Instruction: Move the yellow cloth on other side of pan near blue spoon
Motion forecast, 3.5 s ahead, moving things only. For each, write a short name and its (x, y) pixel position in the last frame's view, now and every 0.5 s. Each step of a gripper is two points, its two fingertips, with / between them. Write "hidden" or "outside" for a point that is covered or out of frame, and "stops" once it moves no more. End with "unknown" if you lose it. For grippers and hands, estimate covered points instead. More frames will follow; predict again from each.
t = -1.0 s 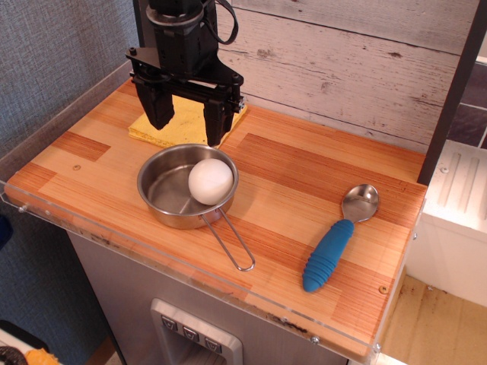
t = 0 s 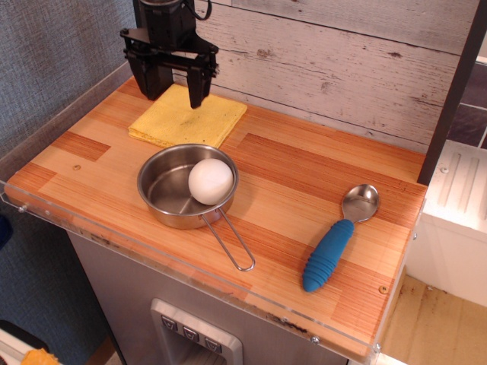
yellow cloth: (190, 119) (190, 119) (190, 119) (203, 123) (266, 136) (309, 154) (318, 154) (318, 154)
black robot gripper: (148, 94)/(196, 107) (154, 100)/(197, 114) (161, 117)/(199, 130) (175, 123)/(214, 135) (236, 132)/(278, 147) (280, 143)/(326, 161) (275, 102)/(326, 115) (258, 97)/(311, 110)

